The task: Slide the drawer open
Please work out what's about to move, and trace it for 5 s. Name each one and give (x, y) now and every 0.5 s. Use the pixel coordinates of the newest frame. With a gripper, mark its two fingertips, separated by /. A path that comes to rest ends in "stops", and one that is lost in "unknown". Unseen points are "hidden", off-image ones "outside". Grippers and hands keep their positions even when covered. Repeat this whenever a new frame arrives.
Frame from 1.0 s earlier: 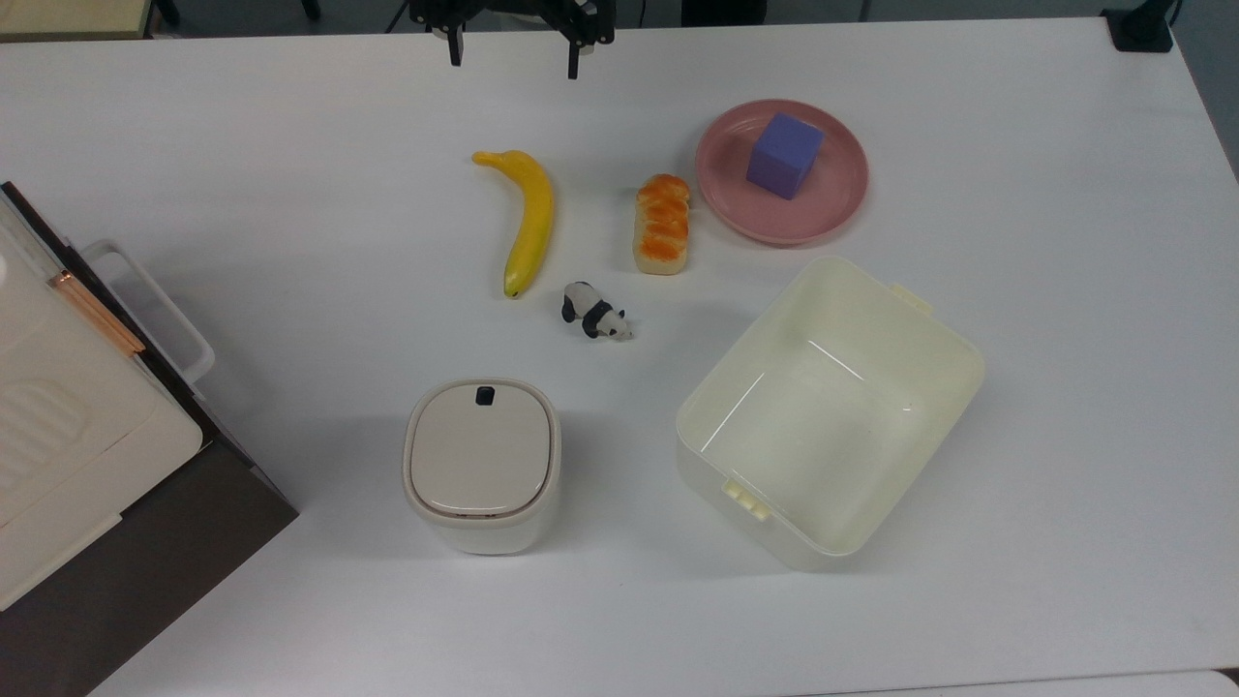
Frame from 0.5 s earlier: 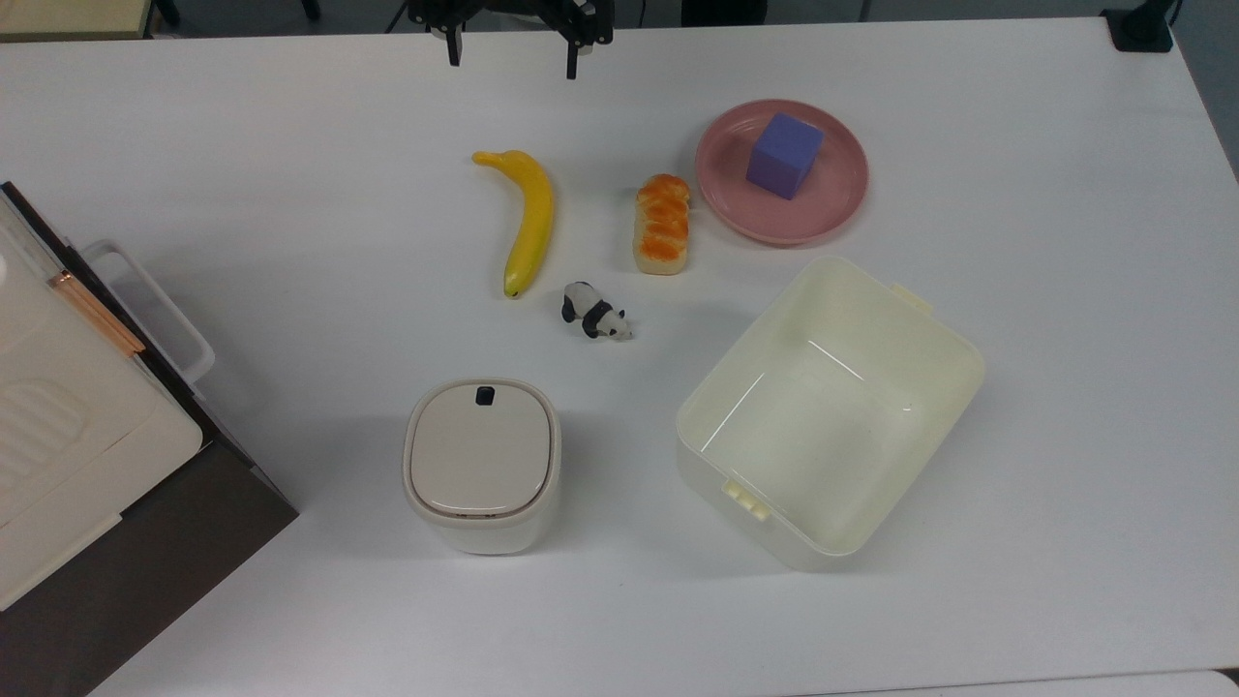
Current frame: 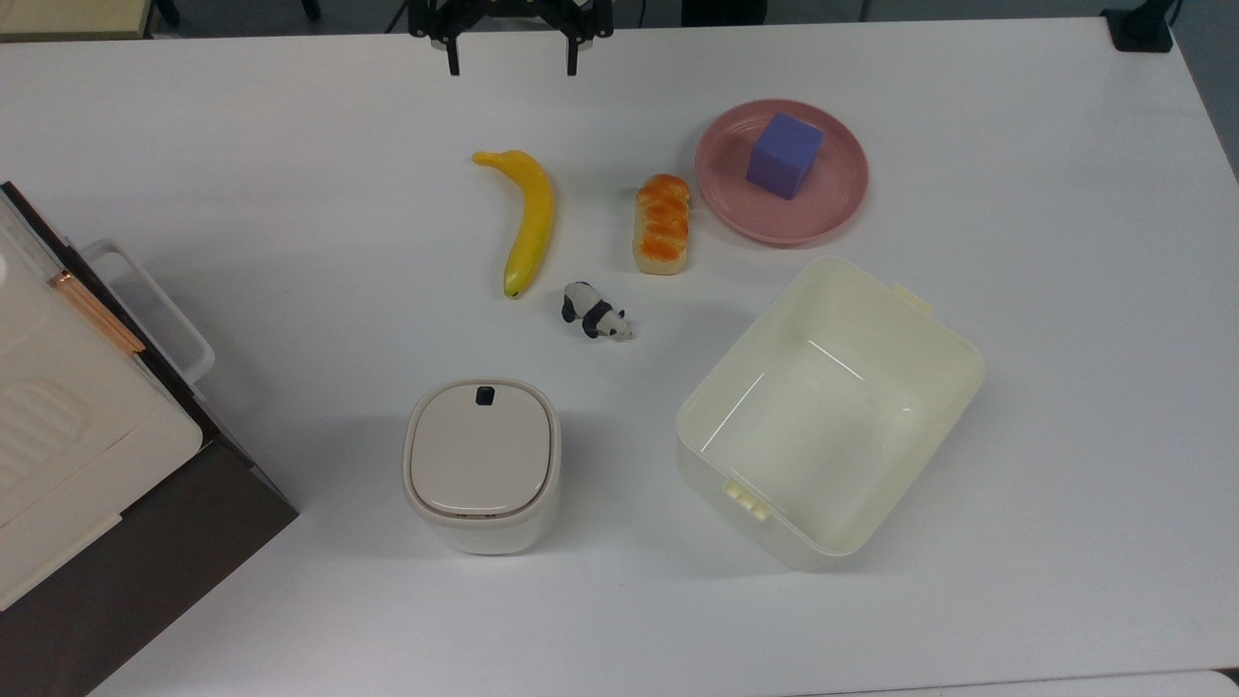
gripper: (459, 68)/(566, 68) (441, 87)/(542, 61) (408, 115)/(501, 75) (319, 194)/(413, 154) (253, 244)/(345, 205) (177, 273)/(276, 240) (144, 295)/(229, 269) (141, 303)/(199, 282) (160, 298)/(173, 294) stops

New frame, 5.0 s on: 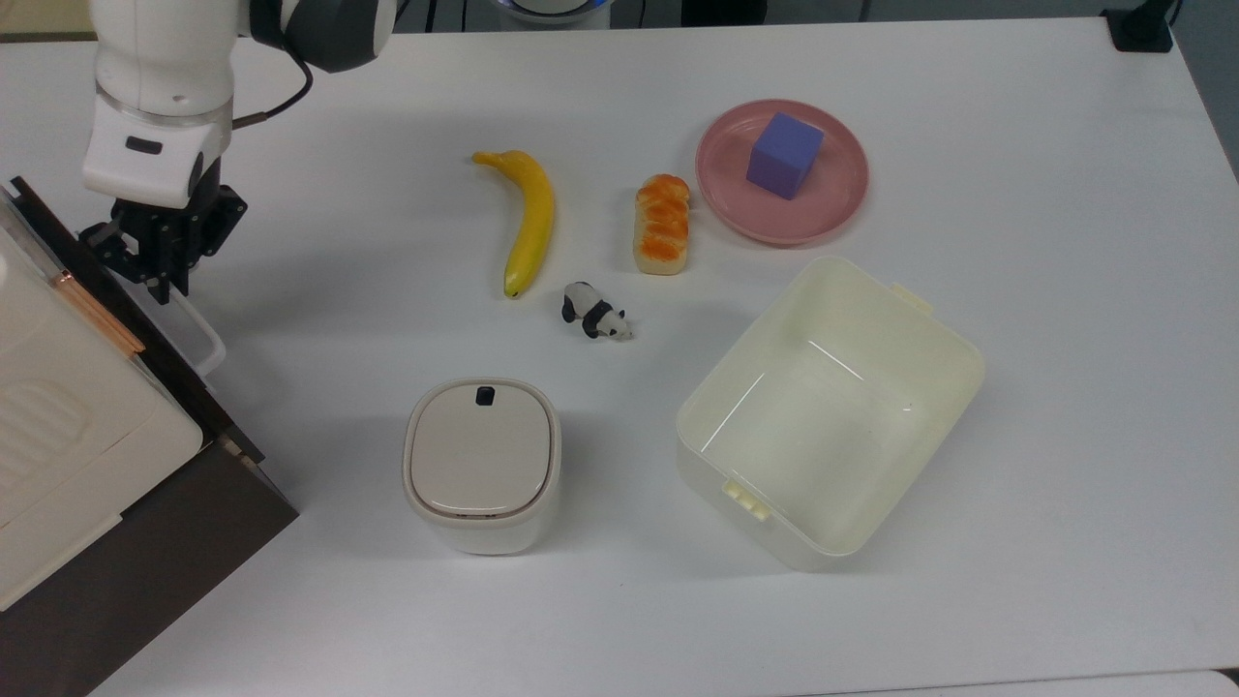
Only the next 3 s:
brown wooden drawer with white handle: (81, 362) (118, 338) (146, 319) stops
gripper: (163, 296)/(176, 291) (201, 273)/(213, 268) (232, 255)/(243, 250) (267, 275)/(320, 251) (364, 250)/(454, 219) (460, 185)/(562, 180) (503, 110)/(608, 112)

